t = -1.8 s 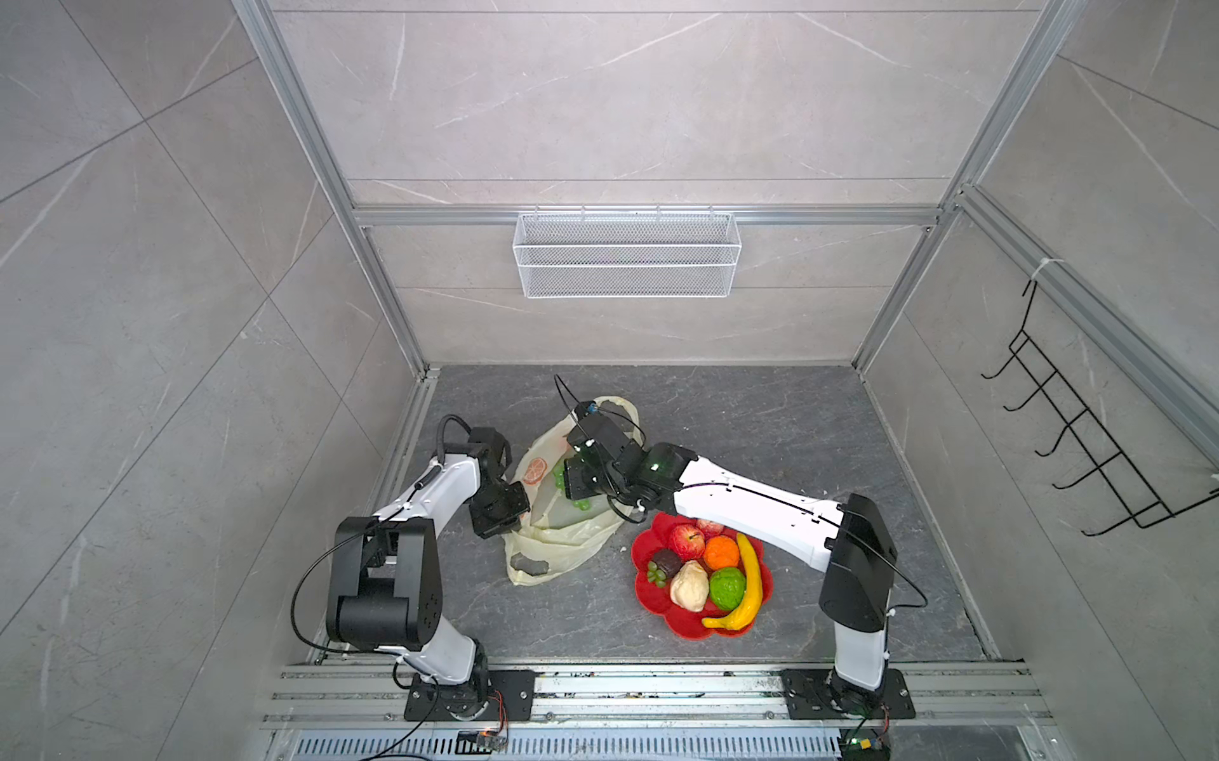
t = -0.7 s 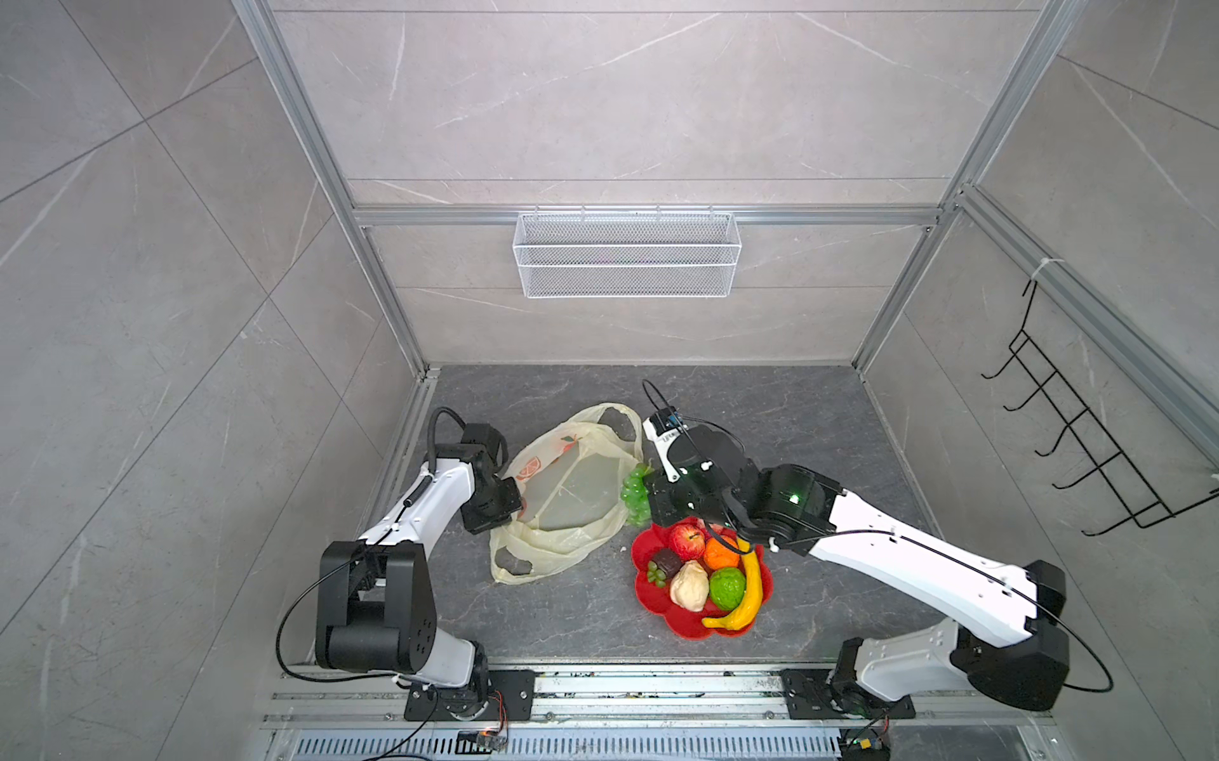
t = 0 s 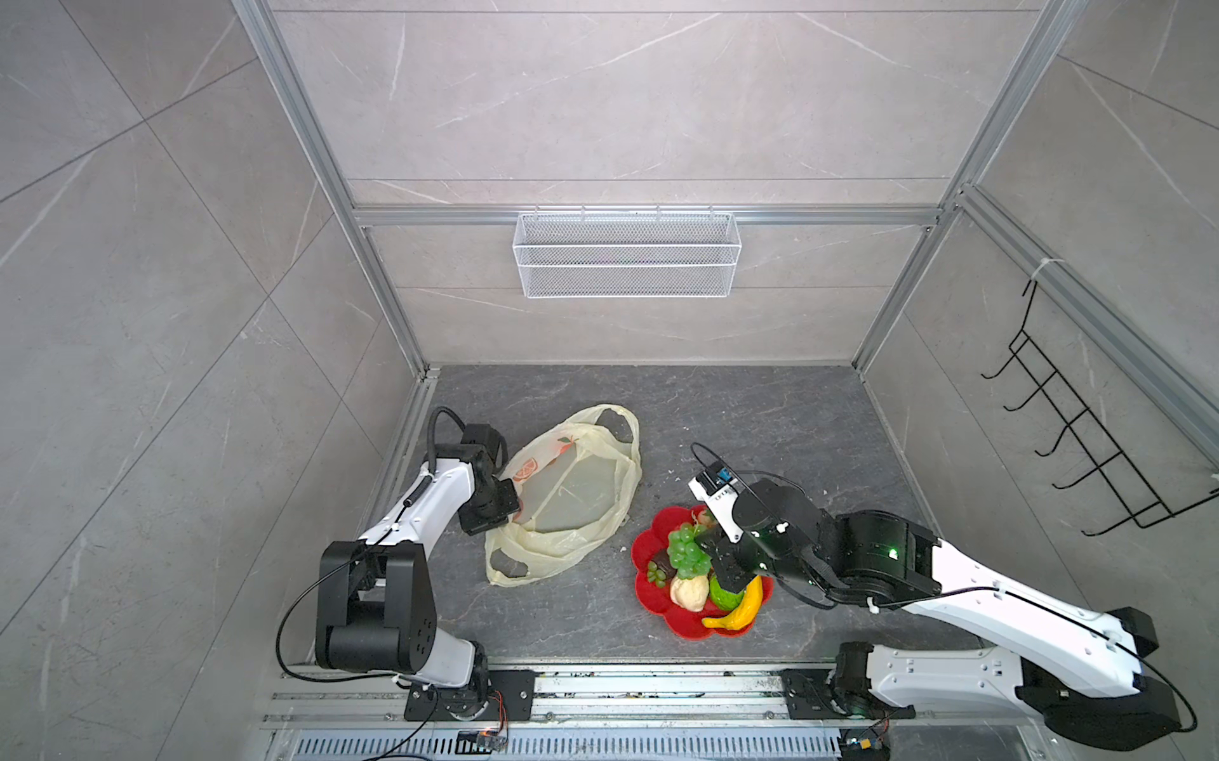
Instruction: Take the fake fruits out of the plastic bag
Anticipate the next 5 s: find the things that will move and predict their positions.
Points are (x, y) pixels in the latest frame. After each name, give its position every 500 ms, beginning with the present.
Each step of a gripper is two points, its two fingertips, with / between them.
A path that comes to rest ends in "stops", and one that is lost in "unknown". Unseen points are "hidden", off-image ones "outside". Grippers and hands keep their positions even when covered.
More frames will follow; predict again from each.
green grape bunch: (689, 550) (693, 574) (688, 590) (666, 587) (653, 579) (653, 571) stops
pale yellow plastic bag: (566, 497) (566, 497) (566, 497) (566, 497) (566, 497) (566, 497) (566, 497) (570, 481) (575, 463) (642, 416) (663, 410)
left gripper: (516, 506)/(512, 514) (516, 506)/(512, 514) (516, 506)/(512, 514) (516, 506)/(512, 514) (516, 506)/(512, 514) (516, 506)/(512, 514) (516, 506)/(512, 514) (526, 472)/(523, 480) (536, 436)/(535, 444) (602, 376)/(600, 384) (615, 367)/(613, 382)
right gripper: (703, 542)/(707, 559) (709, 565)/(712, 582) (702, 580)/(706, 597) (669, 575)/(677, 594) (650, 554)/(662, 575) (658, 532)/(671, 552) (659, 527)/(672, 548) (684, 517)/(695, 541) (711, 507)/(718, 533) (758, 524)/(766, 556) (763, 544)/(770, 575)

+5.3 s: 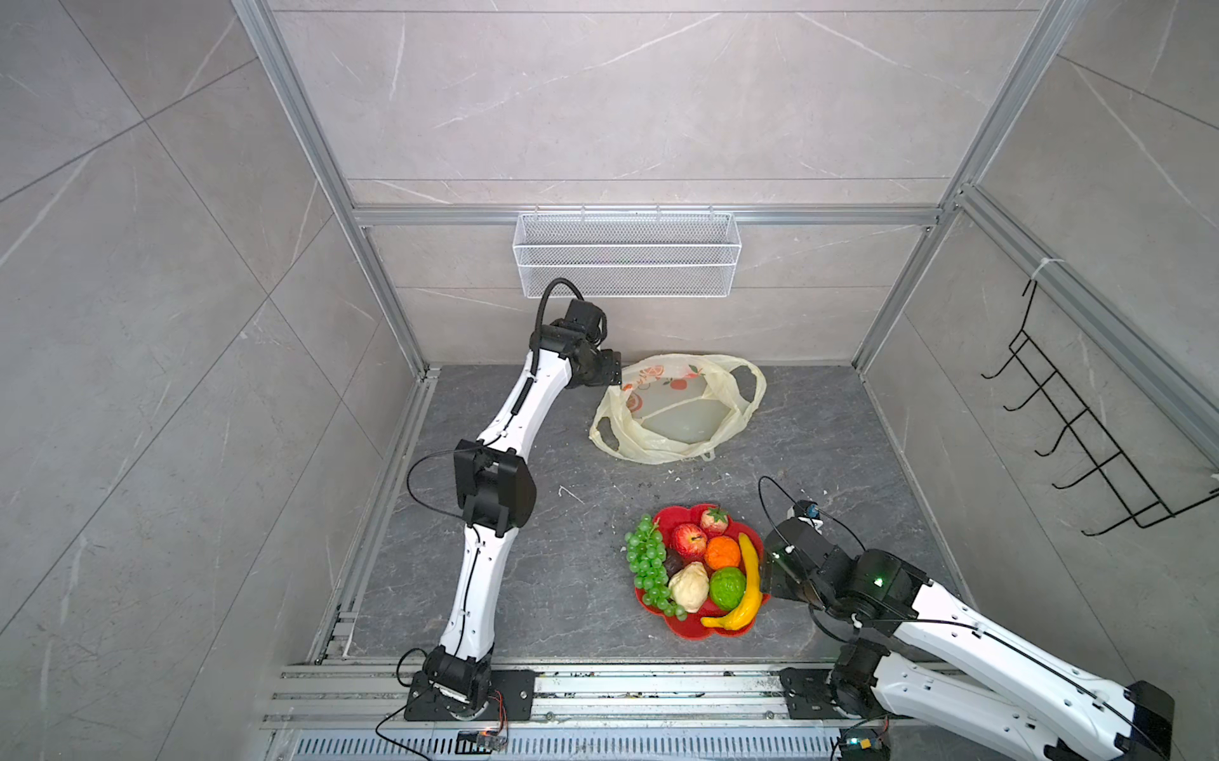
green grape bunch: (649, 563) (649, 563) (649, 563) (645, 559) (632, 543) (607, 517) (592, 502) stops
red scalloped fruit bowl: (701, 571) (701, 571) (701, 571) (695, 567) (680, 552) (653, 527) (638, 512) stops
left gripper: (621, 363)/(619, 382) (583, 400)/(581, 424) (558, 466)/(556, 493) (557, 465)/(555, 491) (555, 464)/(553, 491) (550, 464)/(548, 491) (541, 461)/(539, 488) (525, 463)/(522, 488) (516, 481)/(514, 504) stops
right gripper: (766, 557)/(771, 588) (783, 580)/(783, 607) (773, 569)/(771, 588) (765, 563)/(762, 581) (748, 550)/(744, 567) (719, 527)/(715, 544) (713, 507)/(710, 527) (748, 490)/(745, 515) (789, 476)/(785, 500) (779, 477)/(776, 501) (769, 479)/(767, 502)

